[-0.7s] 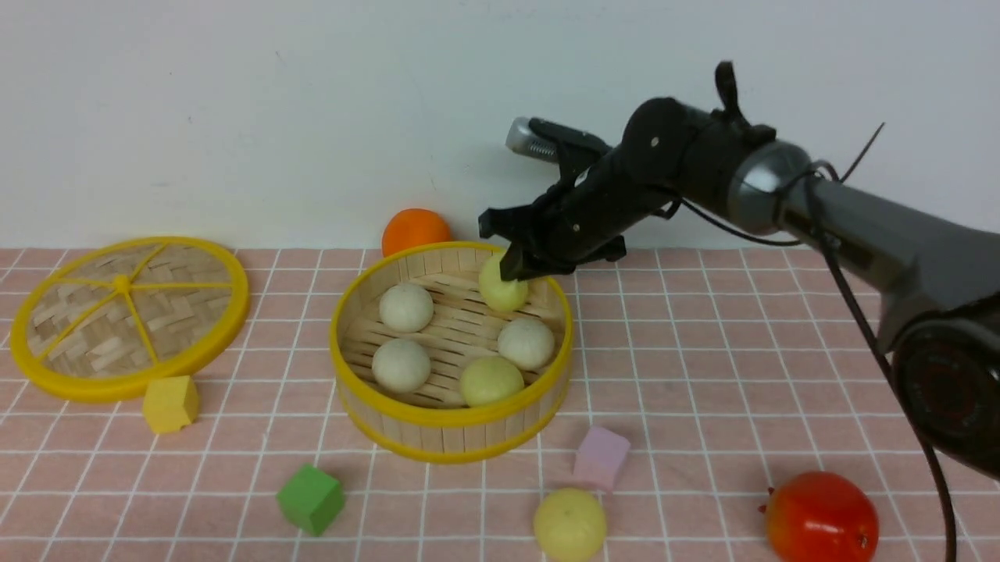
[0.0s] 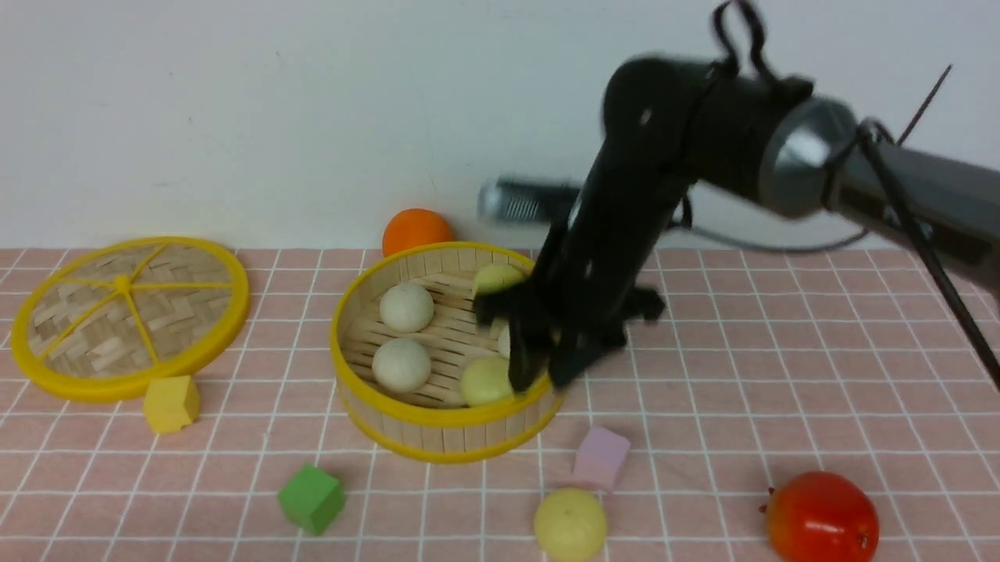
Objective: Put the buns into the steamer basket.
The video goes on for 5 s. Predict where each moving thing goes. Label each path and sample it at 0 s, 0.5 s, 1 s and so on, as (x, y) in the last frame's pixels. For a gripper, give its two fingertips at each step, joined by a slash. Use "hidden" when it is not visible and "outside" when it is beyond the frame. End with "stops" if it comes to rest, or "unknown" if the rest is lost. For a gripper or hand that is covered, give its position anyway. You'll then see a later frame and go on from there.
yellow bun: (570, 525) (570, 525) (570, 527) (534, 461) (476, 354) (464, 321) stops
robot's right gripper: (515, 380)/(553, 374) (542, 495)/(577, 482) (548, 523)/(582, 510) (562, 507)/(564, 506) (458, 250)/(460, 250) (464, 309)/(492, 304) (469, 263)/(497, 255) (599, 305)/(599, 305) (734, 412)/(735, 411) (785, 304)/(787, 303) outside

